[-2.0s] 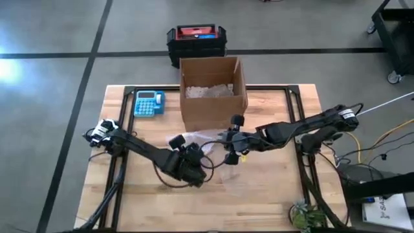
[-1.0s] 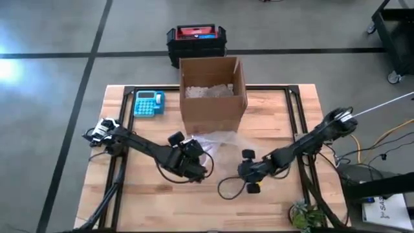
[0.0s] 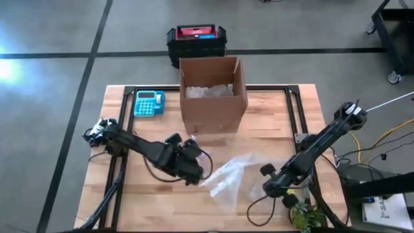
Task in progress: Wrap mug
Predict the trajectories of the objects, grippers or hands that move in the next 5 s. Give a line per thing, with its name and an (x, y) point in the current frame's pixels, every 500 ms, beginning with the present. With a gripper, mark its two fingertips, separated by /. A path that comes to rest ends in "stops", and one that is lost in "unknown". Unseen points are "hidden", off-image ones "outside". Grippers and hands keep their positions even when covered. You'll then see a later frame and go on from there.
purple mug: (201, 162) (228, 184) (241, 196) (219, 160) (229, 160) (238, 164) (232, 160) (225, 156) (218, 154) (209, 164) (198, 181)
clear bubble wrap sheet: (237, 180) (238, 179) (238, 178) (239, 170) (238, 169) (237, 168) (237, 169) (238, 169) (238, 169) (231, 169) (218, 170)
left gripper: (195, 157)/(198, 159) (218, 178)/(217, 181) (232, 190)/(231, 193) (214, 155)/(216, 158) (224, 155)/(225, 158) (232, 158)/(232, 162) (228, 154)/(228, 158) (223, 151)/(224, 154) (216, 150)/(218, 153) (206, 159)/(208, 162) (194, 176)/(196, 179)
right gripper: (264, 185)/(265, 188) (259, 184)/(261, 186) (257, 185)/(259, 188) (264, 193)/(265, 196) (265, 199)/(266, 201) (264, 201)/(265, 203) (262, 199)/(263, 201) (259, 197)/(261, 199) (258, 195)/(259, 198) (259, 192)/(260, 195) (264, 189)/(266, 192)

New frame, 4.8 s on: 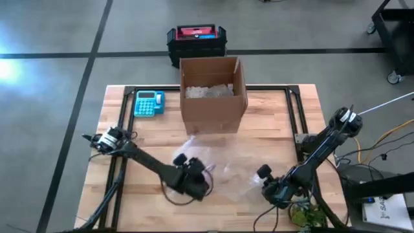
purple mug: (203, 175) (191, 188) (208, 168) (218, 156) hidden hidden (217, 165) (220, 165) (223, 165) stops
clear bubble wrap sheet: (222, 170) (212, 170) (209, 173) (207, 175) (206, 175) (206, 175) (207, 174) (208, 171) (206, 170) (201, 169) (199, 169)
left gripper: (199, 171)/(201, 174) (185, 184)/(188, 186) (206, 164)/(205, 167) (218, 154)/(216, 157) (218, 158)/(216, 161) (217, 158)/(215, 161) (214, 160)/(212, 163) (214, 162)/(213, 165) (216, 163)/(214, 167) (220, 165)/(219, 168) (219, 165)/(218, 168)
right gripper: (263, 189)/(264, 192) (267, 189)/(268, 192) (258, 181)/(259, 184) (253, 176)/(254, 180) (252, 175)/(254, 182) (253, 174)/(255, 184) (260, 173)/(261, 183) (261, 173)/(262, 182) (253, 171)/(253, 176) (234, 166)/(234, 168) (223, 166)/(224, 168)

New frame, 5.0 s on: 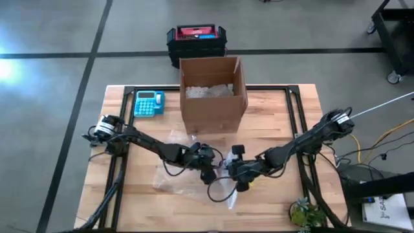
left gripper: (219, 165)/(218, 168) (219, 166)/(215, 179) (224, 163)/(220, 177) (226, 163)/(224, 175) (227, 166)/(225, 171) stops
right gripper: (223, 166)/(224, 168) (223, 166)/(223, 168) (225, 164)/(225, 170) (229, 157)/(230, 168) (233, 149)/(234, 161) (225, 167)/(228, 178) (226, 168)/(229, 176) (228, 169)/(229, 174) (229, 166)/(230, 170) (230, 159)/(231, 164) (230, 154)/(231, 161)

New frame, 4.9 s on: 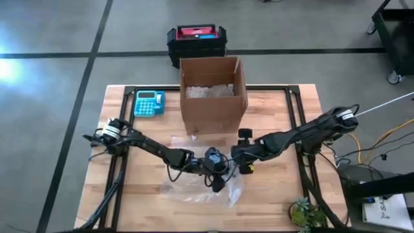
right gripper: (230, 153)/(232, 159) (229, 159)/(231, 169) (231, 165)/(234, 176) (228, 173)/(230, 178) (227, 174)/(228, 177) (226, 174)/(228, 177) (231, 173)/(234, 178) (238, 176)/(241, 184) (239, 178)/(243, 188) stops

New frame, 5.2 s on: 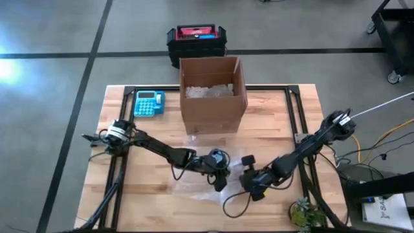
right gripper: (239, 177)/(243, 186) (243, 176)/(245, 183) (234, 176)/(236, 181) (228, 175)/(230, 178) (230, 171)/(231, 175) (230, 167)/(232, 171) (225, 165)/(227, 169) (226, 165)/(228, 171) (235, 168)/(238, 178) (228, 161)/(230, 170) (226, 161)/(228, 166)

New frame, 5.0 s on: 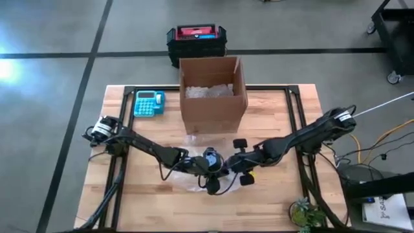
left gripper: (229, 171)/(228, 174) (229, 171)/(228, 174) (229, 171)/(228, 174) (229, 171)/(228, 174) (229, 171)/(228, 174) (229, 171)/(227, 174) (228, 171)/(227, 174) (219, 165)/(217, 169) (209, 160)/(207, 164) (200, 154)/(197, 159) (193, 153)/(191, 157)
right gripper: (226, 161)/(228, 166) (225, 163)/(227, 167) (224, 164)/(225, 168) (222, 164)/(224, 169) (223, 162)/(225, 168) (229, 157)/(232, 165) (235, 152)/(239, 161) (241, 158)/(244, 165) (247, 163)/(248, 168) (252, 169)/(252, 172) (253, 169)/(253, 172)

